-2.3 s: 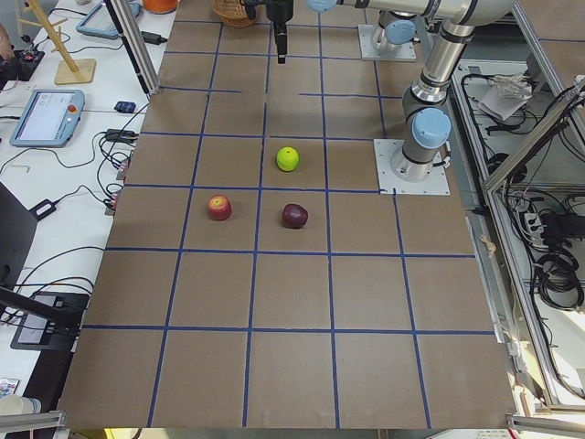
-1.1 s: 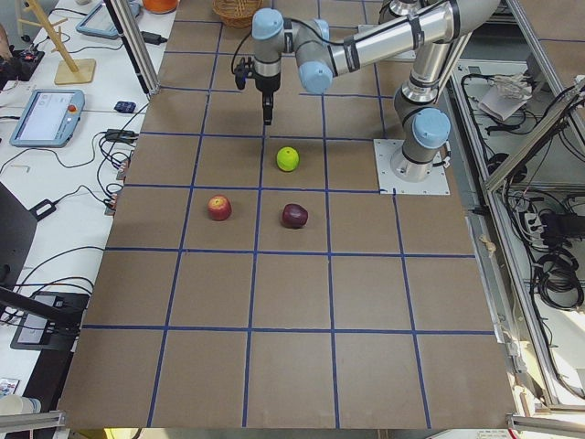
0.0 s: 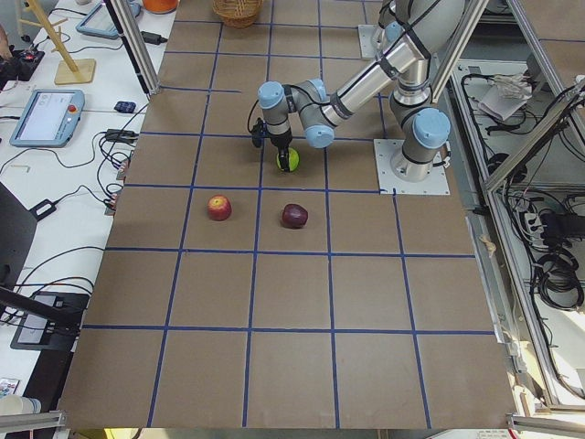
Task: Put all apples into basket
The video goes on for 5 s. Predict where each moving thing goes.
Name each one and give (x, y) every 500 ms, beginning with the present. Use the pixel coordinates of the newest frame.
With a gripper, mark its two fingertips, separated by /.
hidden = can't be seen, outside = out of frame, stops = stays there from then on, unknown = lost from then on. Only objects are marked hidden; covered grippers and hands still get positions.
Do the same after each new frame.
green apple: (287, 159) (270, 125) (259, 98) (265, 89) (265, 89) (265, 89) (265, 89) (265, 89) (265, 89) hidden hidden
dark red apple: (294, 216) (294, 216) (294, 216) (294, 216) (294, 216) (294, 216) (294, 216) (294, 216) (294, 216) (286, 187) (274, 144)
robot's left gripper: (287, 170)/(287, 152) (273, 146)/(269, 131) (264, 99)/(254, 87) (273, 93)/(261, 81) (262, 89)/(253, 74) (246, 116)/(248, 98) (254, 174)/(264, 152) (278, 221)/(288, 198) (293, 227)/(301, 204) (287, 219)/(292, 201) (261, 168)/(261, 150)
robot's right gripper: outside outside outside outside (273, 3)/outside (268, 32)/(273, 20) (265, 71)/(271, 58) (264, 86)/(270, 74) (264, 93)/(269, 81) (266, 97)/(271, 85) (260, 80)/(265, 70)

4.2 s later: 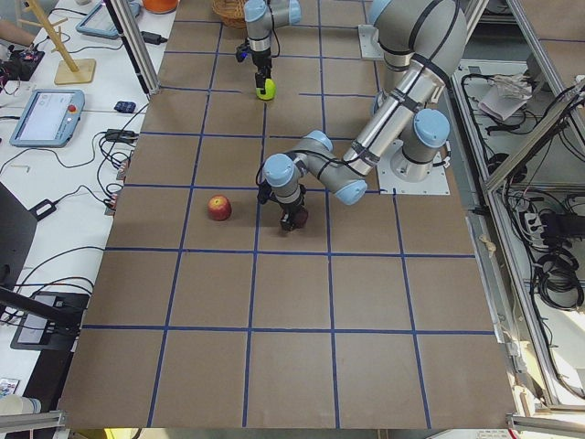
dark red apple: (294, 216) (282, 173) (270, 130) (259, 92) (262, 91) (262, 91) (262, 91) (262, 91) (262, 91) (262, 91) hidden
red-yellow apple: (219, 208) (219, 208) (219, 208) (219, 208) (219, 208) (219, 208) (219, 208) (219, 208) (219, 208) (226, 197) (243, 168)
robot's left gripper: (293, 226)/(301, 205) (277, 207)/(281, 189) (259, 147)/(257, 130) (264, 100)/(257, 88) (268, 98)/(259, 87) (268, 90)/(257, 76) (243, 115)/(239, 98) (210, 186)/(216, 165) (210, 215)/(218, 193) (220, 218)/(226, 199) (232, 192)/(235, 173)
robot's right gripper: (265, 95)/(270, 83) (265, 96)/(270, 85) (254, 61)/(259, 51) (240, 6)/outside outside outside outside outside (241, 27)/(236, 16) (253, 63)/(246, 54) (264, 89)/(256, 79)

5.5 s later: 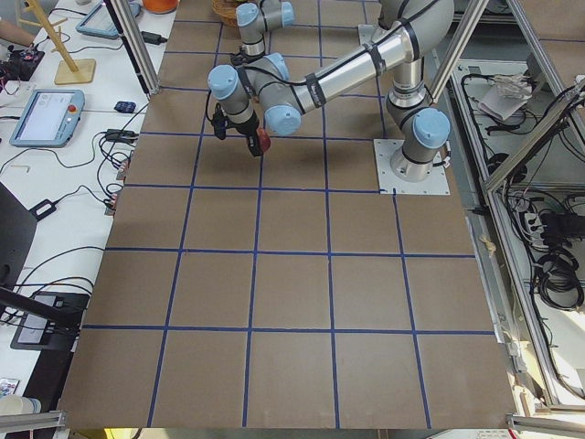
red-yellow apple: (260, 141) (263, 121) (266, 102) (269, 85) stops
robot's left gripper: (261, 154)/(258, 137) (278, 125)/(271, 111) (275, 103)/(266, 90) (274, 95)/(266, 82) (265, 88)/(258, 71) (269, 69)/(266, 52) (284, 67)/(284, 49) (287, 68)/(287, 50) (278, 68)/(278, 51) stops
robot's right gripper: (268, 98)/(260, 88) (262, 98)/(255, 89) (246, 63)/(242, 53) (237, 13)/(235, 3) (239, 1)/outside (240, 7)/outside (241, 4)/outside outside (255, 17)/(254, 7) (260, 54)/(260, 43) (258, 75)/(262, 64)

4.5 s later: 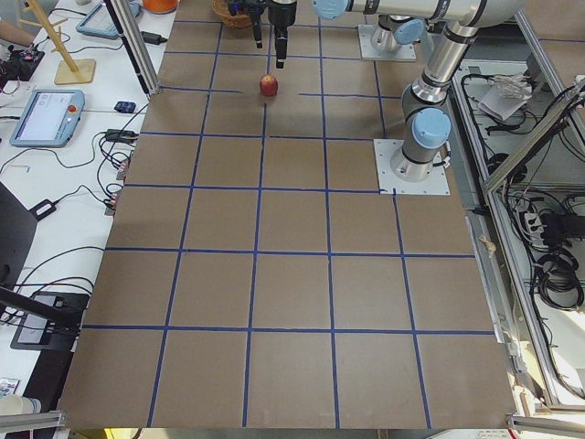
red-yellow apple: (269, 85) (269, 85) (269, 85) (268, 84) (264, 72) (257, 51) (246, 17) (241, 6) stops
robot's right gripper: (261, 51)/(260, 40) (258, 74)/(262, 63) (262, 85)/(267, 75) (270, 93)/(275, 82) (270, 91)/(274, 81) (259, 57)/(263, 47) (251, 21)/(254, 11) (245, 12)/(247, 3) (242, 12)/(244, 2) (242, 13)/(245, 1) outside

